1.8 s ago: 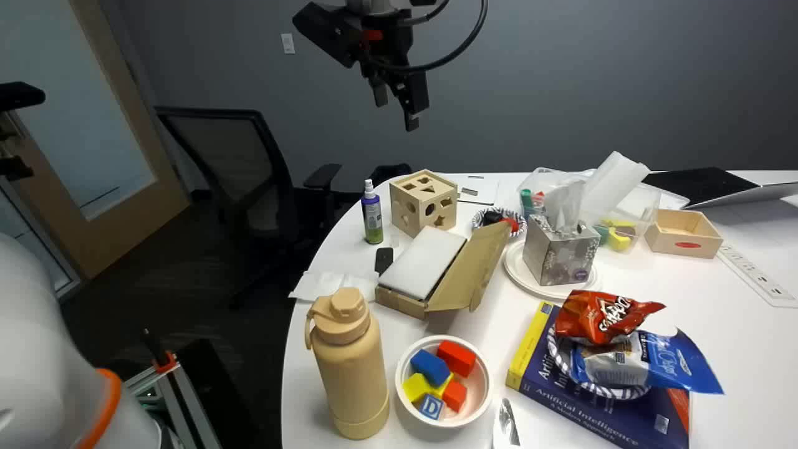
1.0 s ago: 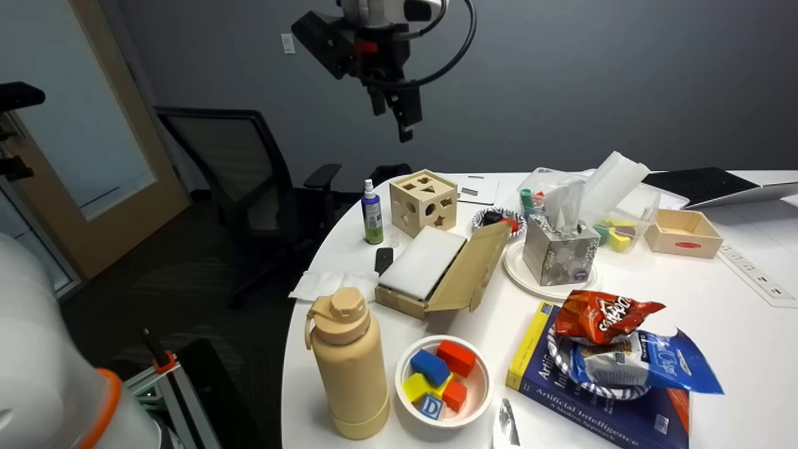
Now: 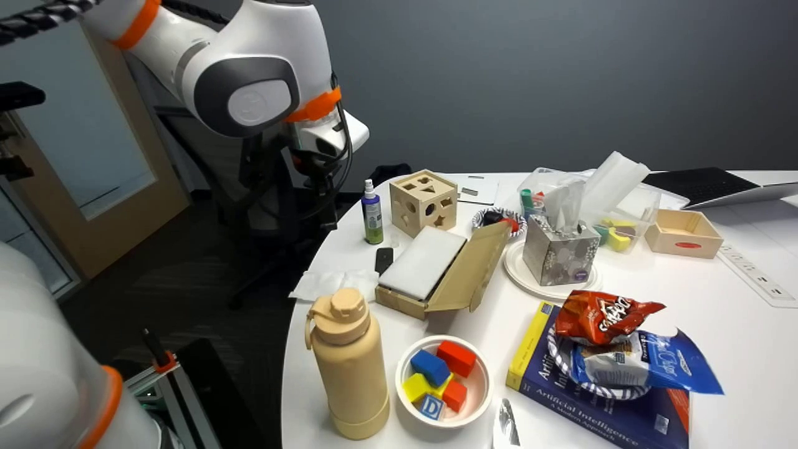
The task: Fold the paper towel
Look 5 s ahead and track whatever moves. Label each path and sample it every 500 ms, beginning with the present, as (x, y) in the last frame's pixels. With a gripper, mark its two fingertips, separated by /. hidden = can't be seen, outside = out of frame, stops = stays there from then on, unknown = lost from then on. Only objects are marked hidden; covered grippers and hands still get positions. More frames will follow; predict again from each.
gripper: (332, 229)/(328, 197) (319, 264)/(319, 233) (294, 287)/(301, 255) (288, 289)/(296, 256) (299, 299)/(303, 265) (301, 307)/(304, 274) (300, 311)/(304, 277) (303, 307)/(307, 275) (305, 302)/(307, 280) (310, 287)/(310, 283) (321, 285)/(321, 283)

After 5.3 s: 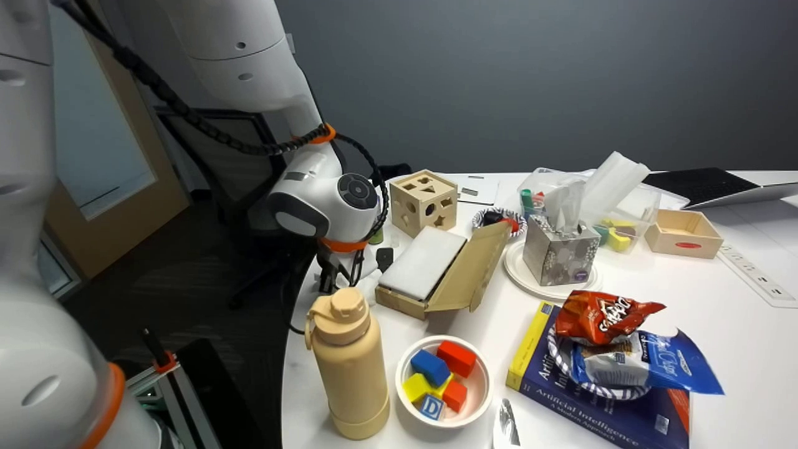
gripper: (324, 284)/(325, 282) (304, 263)/(305, 261) (304, 259)/(306, 257) (308, 265)/(309, 263) (305, 271)/(307, 269) (297, 266)/(299, 265) (285, 252)/(287, 250) (282, 256)/(283, 254) (293, 266)/(295, 264) (303, 262)/(305, 260) (317, 254)/(319, 252)

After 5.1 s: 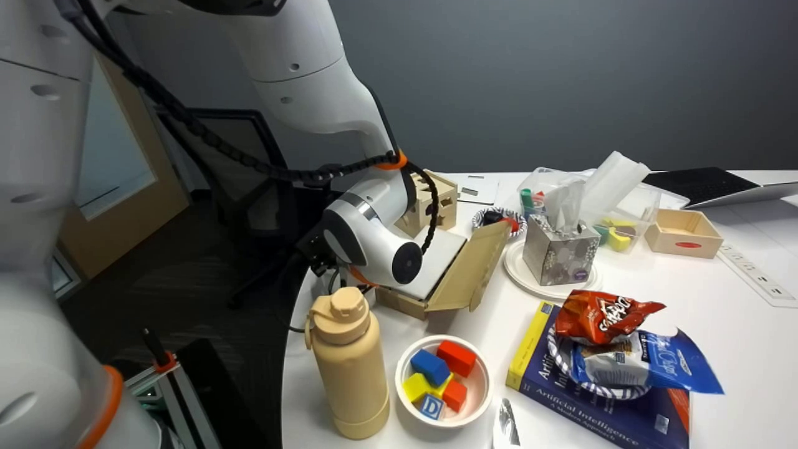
gripper: (317, 252)/(319, 251) (302, 244)/(303, 242) (297, 242)/(298, 240) (309, 258)/(311, 256) (325, 252)/(326, 250) (342, 250)/(344, 249) (344, 249)/(346, 248) (354, 264)/(356, 262) (363, 271)/(365, 270) (362, 279)/(378, 270) (363, 278)/(382, 268)

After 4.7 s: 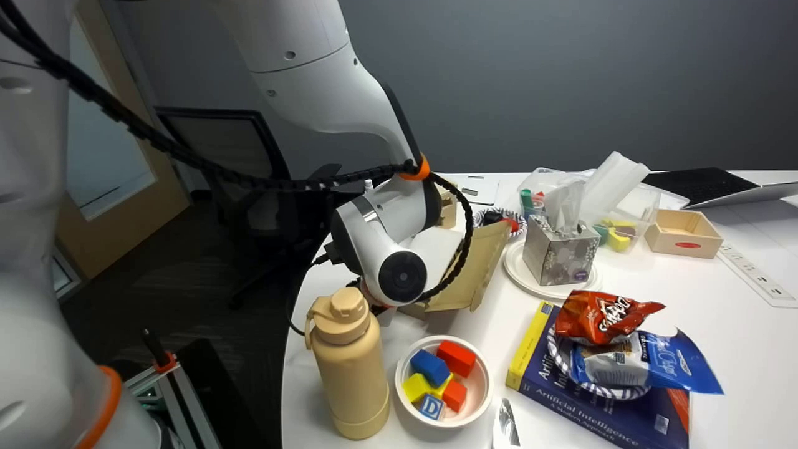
white paper towel: hidden hidden hidden hidden (378, 273) (378, 273) (378, 273) (375, 275) (370, 278) (359, 283) (357, 284)
gripper: (360, 281)/(382, 269) (366, 277)/(384, 266) (369, 269)/(392, 249) (368, 251)/(378, 238) (351, 260)/(368, 229) (345, 281)/(360, 250) (350, 302)/(363, 270) (351, 314)/(363, 282) (346, 324)/(357, 292) (338, 331)/(347, 300) (336, 328)/(343, 297)

